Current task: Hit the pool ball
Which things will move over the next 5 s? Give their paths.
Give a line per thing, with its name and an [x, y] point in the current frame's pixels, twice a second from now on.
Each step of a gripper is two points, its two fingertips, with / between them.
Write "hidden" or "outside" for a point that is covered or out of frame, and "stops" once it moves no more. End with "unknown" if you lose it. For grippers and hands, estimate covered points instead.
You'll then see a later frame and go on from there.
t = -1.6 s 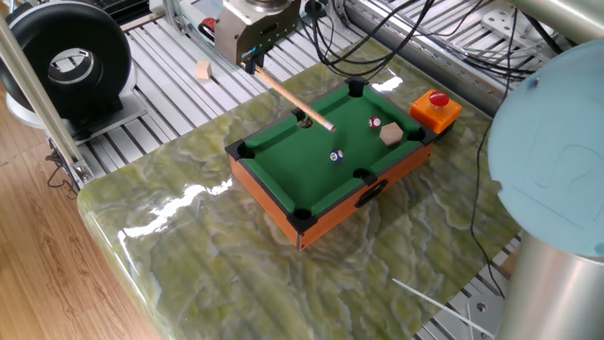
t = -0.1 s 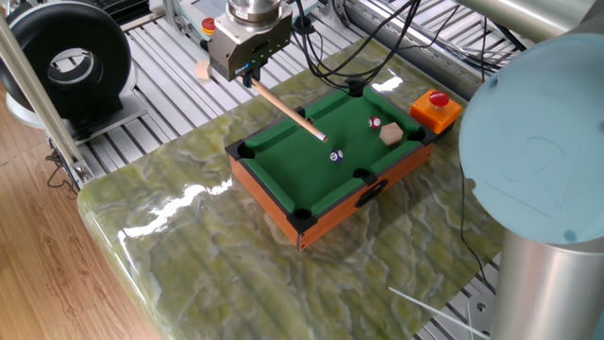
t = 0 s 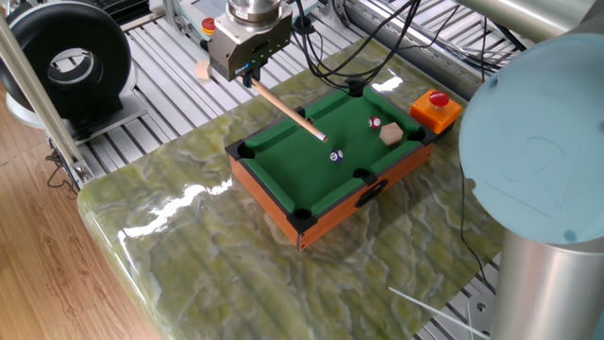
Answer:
wooden pool cue with black handle: [261, 89] [259, 89] [257, 89] [256, 89] [257, 87] [258, 84] [247, 64] [245, 59] [249, 67] [255, 73] [261, 74]
gripper: [250, 82]/[253, 81] [248, 82]/[250, 80] [247, 81]/[250, 80] [243, 82]/[246, 80] [243, 78]/[246, 76] [249, 79]/[252, 77] [236, 57]/[239, 55] [233, 50]/[236, 48] [234, 58]/[236, 56] [244, 66]/[247, 65] [253, 69]/[256, 68]

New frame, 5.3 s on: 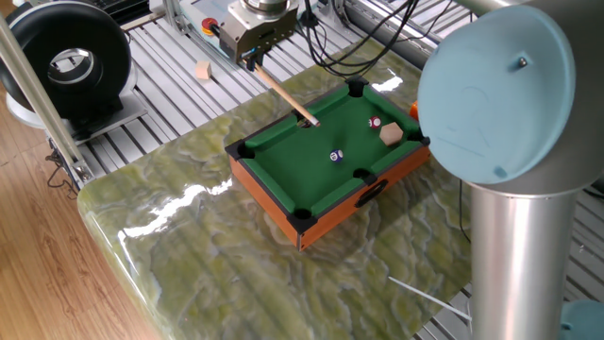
wooden pool cue with black handle: [261, 74] [253, 71] [247, 69] [248, 70] [253, 75] [257, 78] [257, 81] [258, 83] [259, 84] stops
gripper: [252, 67]/[254, 66] [242, 63]/[244, 62] [236, 60]/[239, 59] [236, 63]/[239, 62] [244, 69]/[246, 68] [246, 71]/[249, 70] [245, 75]/[247, 74] [245, 76]/[248, 75] [247, 76]/[250, 74] [249, 77]/[252, 76] [251, 79]/[254, 78]

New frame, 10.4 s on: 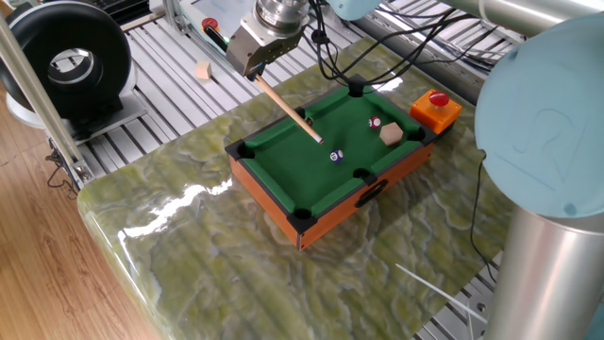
wooden pool cue with black handle: [263, 84] [265, 86] [267, 88] [269, 89] [270, 91] [271, 93] stops
gripper: [251, 76]/[253, 75] [253, 78]/[255, 77] [255, 79]/[258, 78] [258, 81]/[260, 79] [257, 82]/[260, 81] [256, 85]/[259, 84] [259, 88]/[262, 87] stops

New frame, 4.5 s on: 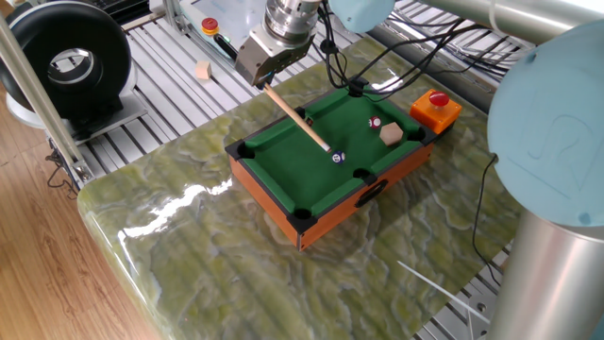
wooden pool cue with black handle: [272, 93] [274, 95] [275, 96] [280, 101] [287, 107] [284, 98] [278, 92] [260, 87] [249, 95] [240, 106] [249, 124]
gripper: [260, 85]/[262, 84] [261, 87]/[263, 86] [262, 89]/[265, 88] [263, 90]/[266, 89] [274, 102]/[276, 100] [272, 91]/[274, 89] [265, 86]/[268, 85] [246, 80]/[248, 78] [232, 93]/[234, 91] [227, 105]/[228, 103] [229, 122]/[228, 120]

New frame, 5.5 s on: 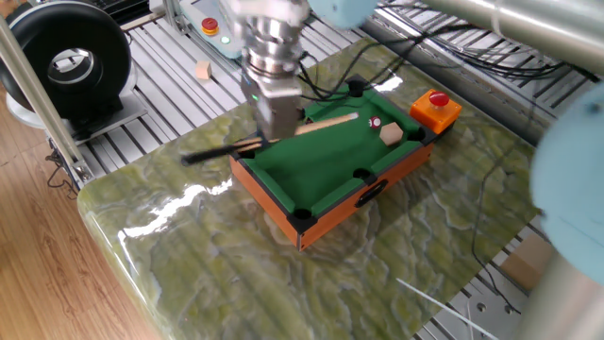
wooden pool cue with black handle: [273, 138] [267, 140] [264, 143] [272, 148] [281, 148] stops
gripper: [258, 142]/[257, 140] [265, 142]/[263, 139] [251, 149]/[249, 146] [253, 155]/[251, 153] [266, 154]/[264, 152] [269, 156]/[267, 153] [269, 157]/[267, 155] [272, 156]/[270, 154] [280, 161]/[267, 146] [288, 169]/[263, 138] [285, 165]/[260, 134]

